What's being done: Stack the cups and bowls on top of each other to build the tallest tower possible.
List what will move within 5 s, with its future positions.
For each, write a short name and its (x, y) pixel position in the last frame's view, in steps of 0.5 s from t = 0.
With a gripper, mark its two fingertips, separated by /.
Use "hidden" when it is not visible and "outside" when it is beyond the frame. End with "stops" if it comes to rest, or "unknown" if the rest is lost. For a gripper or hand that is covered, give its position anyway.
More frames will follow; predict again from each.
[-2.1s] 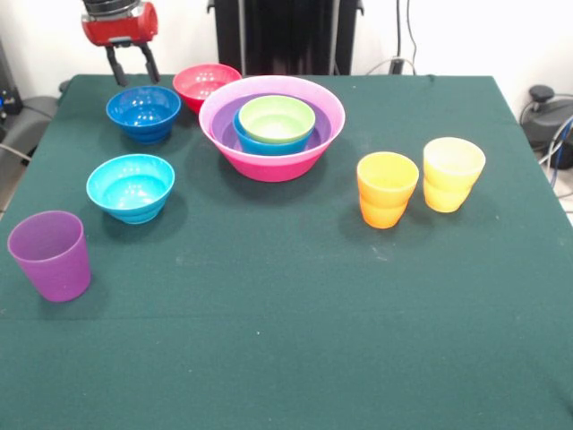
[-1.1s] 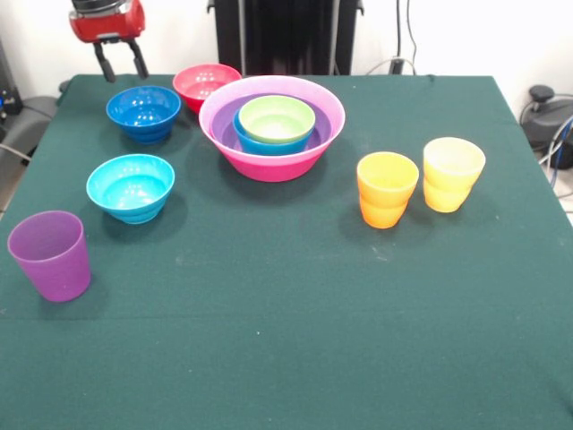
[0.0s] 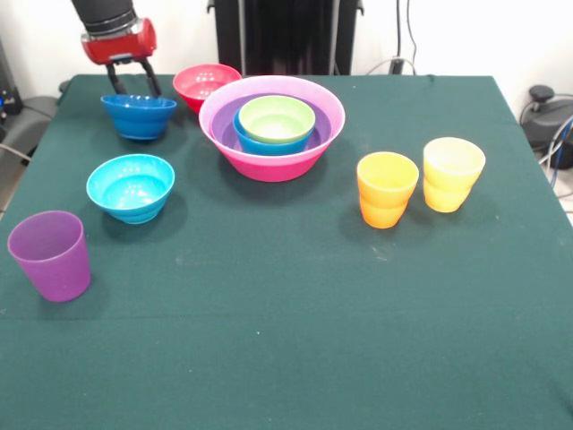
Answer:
gripper: (156, 97)/(133, 101) (159, 99)/(136, 103) (157, 99)/(134, 102) (152, 97)/(129, 101) (139, 93)/(116, 96) (108, 79)/(84, 80) (98, 73)/(71, 73) (117, 80)/(89, 82) (126, 84)/(99, 85) (140, 93)/(113, 95) (154, 107)/(129, 110)

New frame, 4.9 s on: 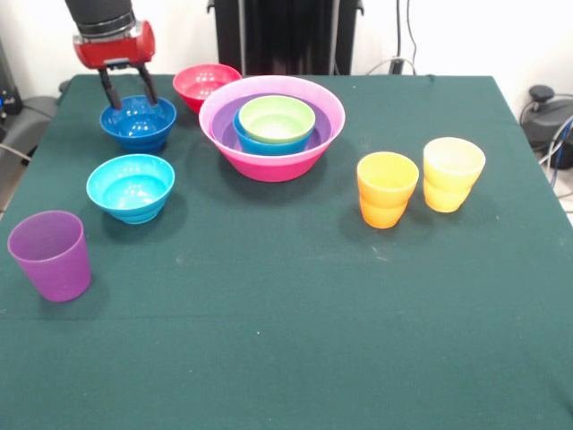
gripper: (155, 107)/(129, 111) (155, 116)/(130, 119) (148, 118)/(122, 122) (121, 86)/(94, 87) (100, 59)/(72, 59) (116, 66)/(88, 67) (119, 67)/(91, 68) (136, 77)/(109, 79) (148, 84)/(121, 87) (153, 92)/(127, 95) (148, 95)/(122, 98)

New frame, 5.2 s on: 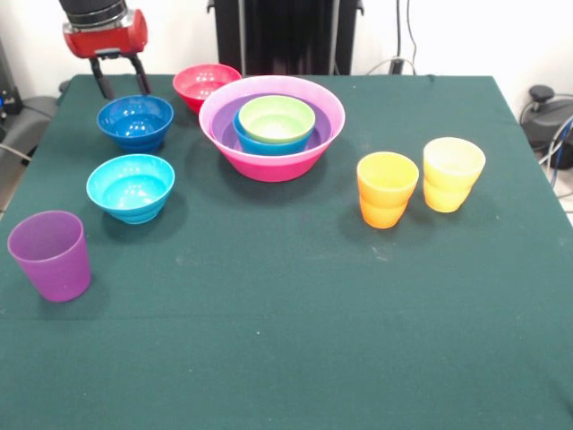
gripper: (146, 96)/(120, 99) (139, 100)/(112, 102) (143, 108)/(117, 111) (143, 116)/(116, 119) (142, 118)/(116, 120) (129, 113)/(102, 115) (105, 102)/(77, 103) (109, 104)/(82, 105) (121, 109)/(94, 110) (136, 115)/(110, 117) (142, 119)/(116, 122)

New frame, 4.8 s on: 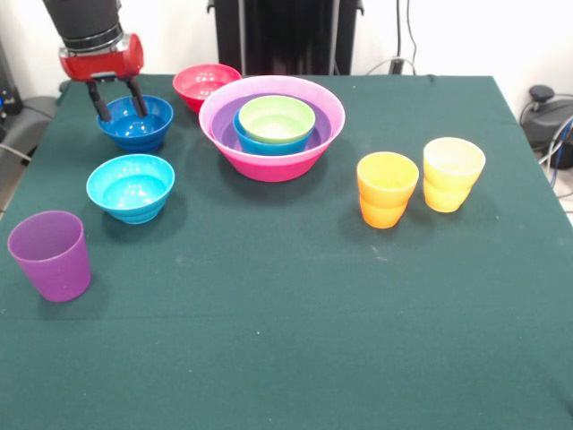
dark blue bowl: (135, 123) (131, 124) (124, 125) (121, 125) (121, 125) (121, 125) (121, 125) (115, 128) (112, 131) stops
gripper: (142, 118)/(116, 121) (134, 121)/(108, 123) (121, 117)/(95, 119) (112, 117)/(86, 120) (111, 118)/(84, 120) (111, 123)/(84, 125) (102, 136)/(76, 138) (93, 139)/(78, 141) (81, 138)/(81, 138) (80, 139)/(80, 139) (78, 125)/(78, 125)

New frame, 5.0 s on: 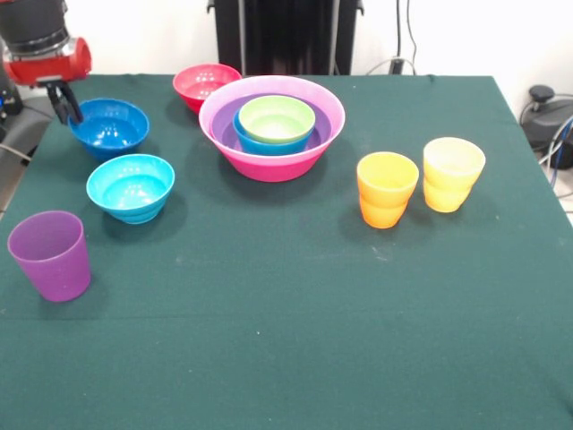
dark blue bowl: (109, 129) (104, 91) (101, 67) (101, 48) (105, 36) (123, 35) (141, 35) (153, 35) (167, 38) (184, 39) (206, 43)
gripper: (78, 125)/(78, 125) (72, 85)/(72, 85) (67, 60)/(67, 60) (63, 34)/(63, 34) (68, 24)/(68, 24) (84, 21)/(84, 21) (97, 20)/(97, 20) (113, 22)/(113, 22) (124, 24)/(124, 24) (144, 28)/(144, 28) (164, 31)/(164, 31)

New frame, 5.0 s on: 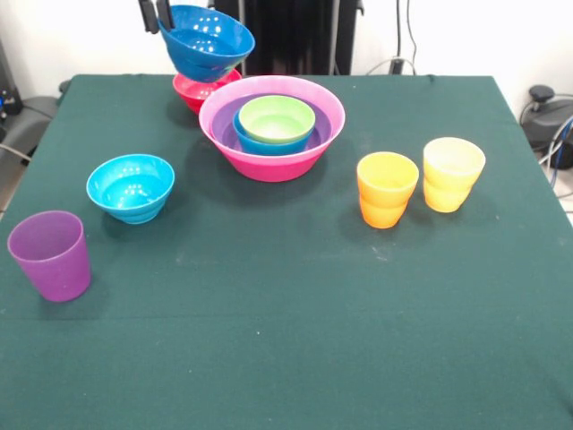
dark blue bowl: (206, 43) (221, 46) (232, 49) (243, 55) (260, 59) (272, 62) (276, 64) (285, 67) (288, 67) (286, 72) (286, 82)
gripper: (165, 31)/(165, 31) (183, 35)/(183, 35) (192, 39)/(192, 39) (206, 45)/(206, 45) (225, 50)/(225, 50) (236, 52)/(236, 52) (238, 53)/(238, 53) (251, 57)/(251, 57) (254, 56)/(254, 56) (249, 60)/(249, 60) (255, 75)/(255, 75)

